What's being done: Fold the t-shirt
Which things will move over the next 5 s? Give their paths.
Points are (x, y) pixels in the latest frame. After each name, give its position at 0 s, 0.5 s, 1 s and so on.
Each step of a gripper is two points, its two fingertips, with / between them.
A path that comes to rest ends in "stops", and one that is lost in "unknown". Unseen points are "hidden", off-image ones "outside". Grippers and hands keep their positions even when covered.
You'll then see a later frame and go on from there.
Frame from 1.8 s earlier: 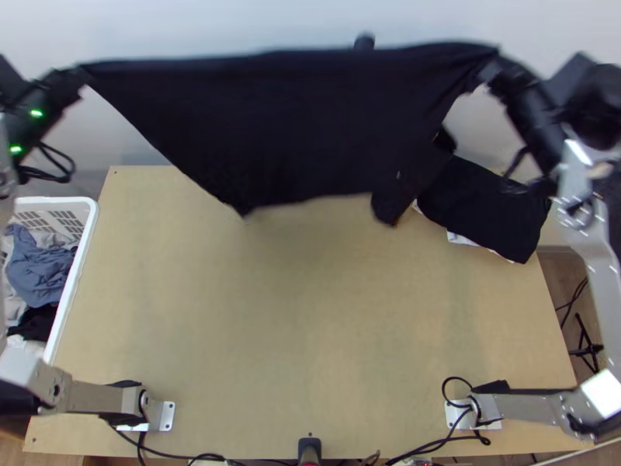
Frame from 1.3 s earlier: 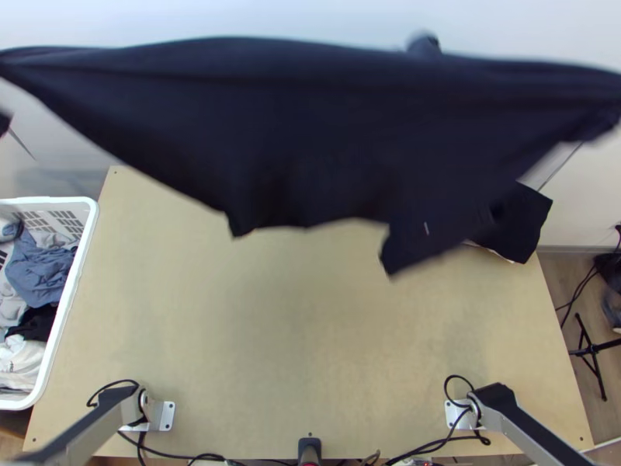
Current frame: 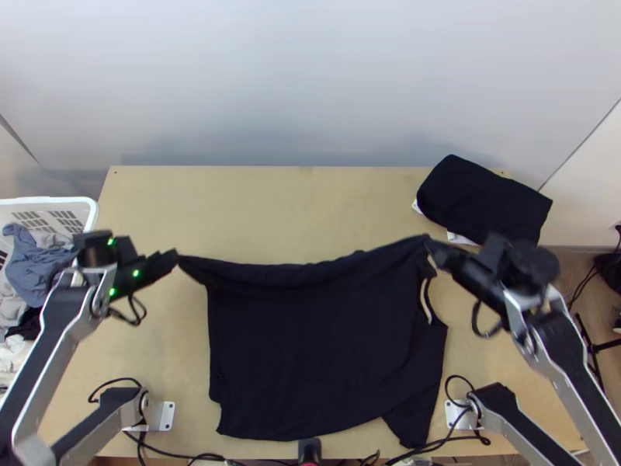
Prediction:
dark navy t-shirt: (321, 345) (318, 317) (318, 270) (317, 262) (315, 256) stops
robot's left gripper: (179, 260)/(179, 260) (193, 225)/(193, 225) (197, 185)/(197, 185) (179, 182)/(199, 167) (165, 198)/(191, 183) (167, 222)/(194, 209) (177, 259)/(207, 251) (176, 276)/(208, 270) (173, 286)/(205, 280) (178, 315)/(212, 317) (191, 333)/(223, 338)
robot's right gripper: (423, 237)/(423, 237) (411, 196)/(411, 196) (408, 168)/(408, 168) (399, 145)/(419, 165) (426, 195)/(450, 220) (437, 267)/(463, 291) (433, 301)/(450, 313) (423, 299)/(439, 310) (415, 299)/(425, 305) (419, 300)/(420, 300) (421, 300)/(421, 300)

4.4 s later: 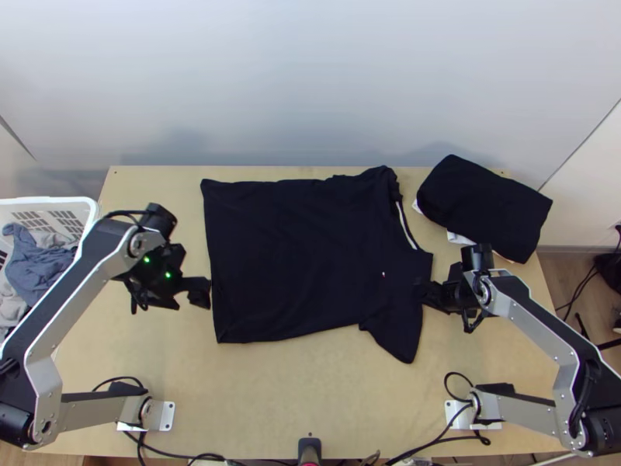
dark navy t-shirt: (315, 256) (315, 256) (315, 256) (315, 256) (315, 256) (315, 251) (312, 224) (309, 197) (315, 194) (322, 190) (312, 236)
robot's left gripper: (177, 311)/(210, 311) (189, 331)/(221, 335) (208, 328)/(226, 333) (210, 329)/(227, 334) (210, 336)/(228, 344) (220, 331)/(229, 335) (217, 287)/(217, 287) (180, 193)/(180, 193) (70, 89)/(70, 89) outside (127, 229)/(127, 229)
robot's right gripper: (418, 300)/(419, 301) (421, 300)/(421, 300) (420, 299)/(420, 300) (421, 301)/(421, 301) (421, 302)/(421, 302) (422, 302)/(422, 302) (434, 268)/(434, 268) (454, 158)/(454, 158) (550, 50)/(550, 50) outside (451, 228)/(451, 228)

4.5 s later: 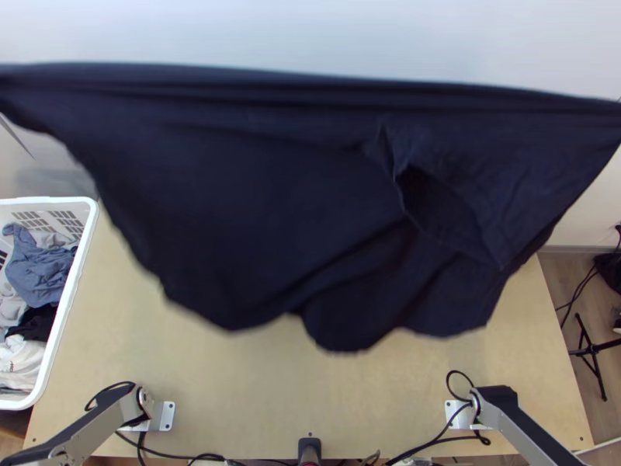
dark navy t-shirt: (322, 190) (312, 236) (303, 281) (297, 186) (310, 158) (309, 254) (299, 297) (297, 299) (295, 300) (292, 295) (291, 294)
robot's left gripper: outside (127, 229)/(127, 229) (169, 241)/(169, 241) (114, 116)/(114, 116) outside outside (125, 225)/(125, 225) (157, 232)/(157, 232) (170, 215)/(170, 215) (175, 206)/(175, 206) (177, 213)/(177, 213)
robot's right gripper: outside (451, 228)/(451, 228) (413, 237)/(413, 237) (477, 106)/(477, 106) outside outside (431, 222)/(431, 222) (416, 234)/(416, 234) (408, 213)/(408, 213) (398, 201)/(398, 201) (400, 206)/(400, 206)

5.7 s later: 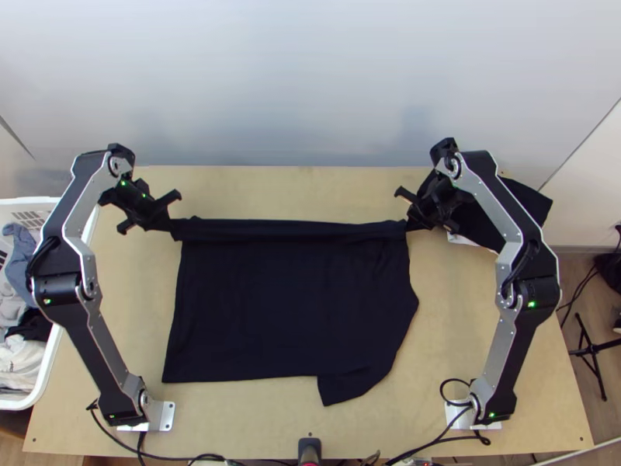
robot's left gripper: (172, 232)/(172, 232) (178, 259)/(178, 259) (175, 268)/(180, 265) (159, 270)/(186, 258) (153, 284)/(182, 273) (148, 288)/(179, 278) (145, 290)/(177, 280) (144, 290)/(176, 280) (148, 322)/(182, 321) (160, 362)/(190, 377) (167, 377)/(188, 392)
robot's right gripper: (407, 231)/(407, 231) (403, 250)/(403, 250) (395, 268)/(406, 274) (396, 277)/(427, 294) (395, 348)/(431, 359) (377, 376)/(404, 377) (368, 378)/(385, 377) (380, 364)/(380, 364) (388, 367)/(394, 365) (383, 361)/(390, 360) (381, 360)/(389, 358)

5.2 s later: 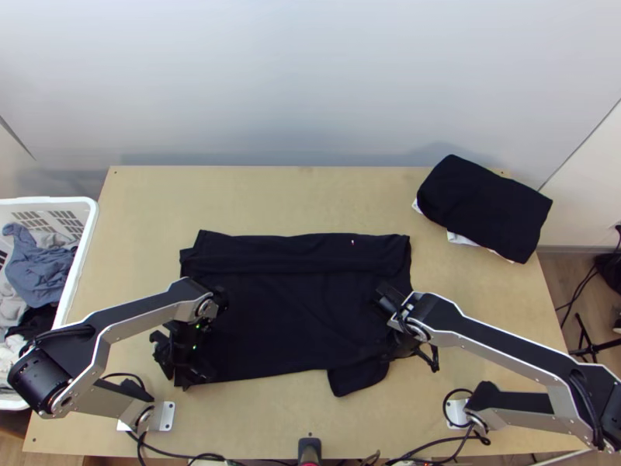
dark navy t-shirt: (295, 307) (295, 307) (299, 301) (299, 292) (300, 283) (300, 275) stops
robot's left gripper: (169, 380)/(186, 392) (186, 377)/(186, 377) (180, 356)/(180, 356) (180, 319)/(180, 319) (177, 279)/(177, 279) (176, 257)/(176, 257) (178, 254)/(178, 254) (180, 256)/(180, 256) (178, 256)/(178, 256) stops
robot's right gripper: (381, 359)/(388, 357) (384, 360)/(386, 359) (394, 358)/(394, 357) (390, 335)/(390, 335) (383, 301)/(384, 301) (377, 270)/(378, 270) (367, 263)/(394, 261) (369, 319)/(391, 315) (368, 312)/(383, 308) (369, 305)/(373, 304) (372, 296)/(372, 296)

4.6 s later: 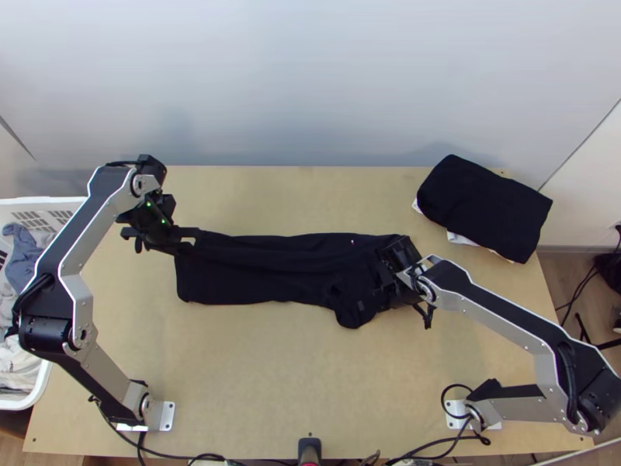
robot's left gripper: (177, 257)/(177, 257) (174, 255)/(174, 255) (177, 257)/(177, 257) (180, 283)/(180, 283) (179, 305)/(179, 305) (175, 291)/(175, 291) (183, 258)/(183, 258) (187, 236)/(187, 236) stops
robot's right gripper: (370, 304)/(371, 303) (375, 294)/(375, 294) (393, 300)/(393, 300) (395, 342)/(395, 342) (387, 362)/(387, 362) (375, 342)/(375, 342) (365, 290)/(365, 290) (355, 249)/(355, 249) (360, 238)/(360, 238) (366, 233)/(366, 233) (367, 226)/(367, 226)

